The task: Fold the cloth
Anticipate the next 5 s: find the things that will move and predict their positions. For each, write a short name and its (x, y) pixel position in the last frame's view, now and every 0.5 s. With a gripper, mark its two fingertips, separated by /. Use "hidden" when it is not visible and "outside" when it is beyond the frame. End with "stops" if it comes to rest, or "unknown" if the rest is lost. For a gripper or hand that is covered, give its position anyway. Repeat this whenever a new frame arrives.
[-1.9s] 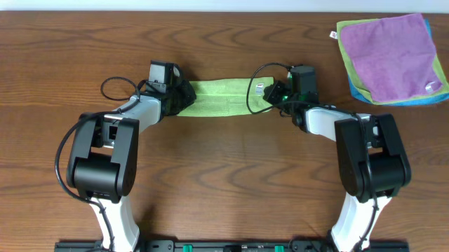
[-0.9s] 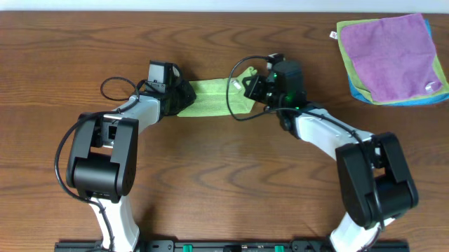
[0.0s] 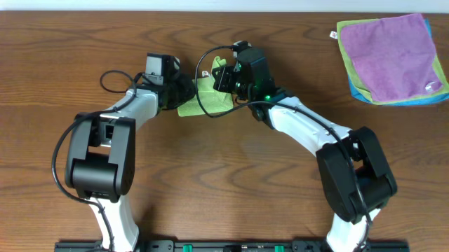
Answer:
robot's left gripper: (196, 90)/(196, 90) (164, 70)/(164, 69) (154, 74)/(155, 74) (151, 74)/(151, 73) (145, 73)/(145, 72) (136, 84)/(153, 67) (145, 94)/(160, 75) (154, 102)/(171, 83) (163, 104)/(180, 86) (165, 117)/(181, 98) (173, 113)/(188, 94)
robot's right gripper: (213, 71)/(213, 71) (205, 71)/(205, 71) (193, 77)/(193, 77) (185, 83)/(189, 83) (168, 91)/(182, 91) (189, 83)/(215, 84) (242, 95)/(273, 92) (289, 135)/(321, 134) (297, 157)/(326, 162) stops

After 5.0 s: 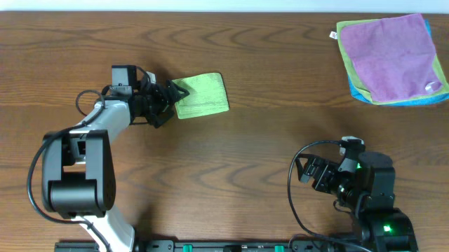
small green cloth: (200, 96) (203, 94) (203, 82) (169, 55) (134, 27) (136, 42) (135, 51) stops
robot's left gripper: (173, 113)/(188, 94) (187, 111)/(195, 100) (191, 89)/(192, 89) (153, 30)/(154, 29) (127, 21)/(127, 20) (132, 43)/(132, 42) (132, 65)/(144, 49) (125, 62)/(145, 42) (120, 55)/(142, 34) (106, 61)/(133, 40) (76, 107)/(112, 88)

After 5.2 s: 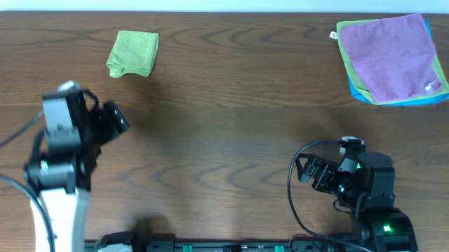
robot's left gripper: (81, 128)/(116, 110) (88, 170)/(122, 153) (92, 181)/(127, 168) (100, 186)/(137, 181) (103, 188)/(139, 186) stops
robot's right gripper: (297, 156)/(325, 164) (297, 156)/(325, 165) (297, 156)/(325, 165) (297, 156)/(325, 165) (297, 156)/(325, 165) (297, 156)/(325, 165) (301, 160)/(330, 168) (304, 173)/(338, 170) (308, 175)/(343, 172) stops

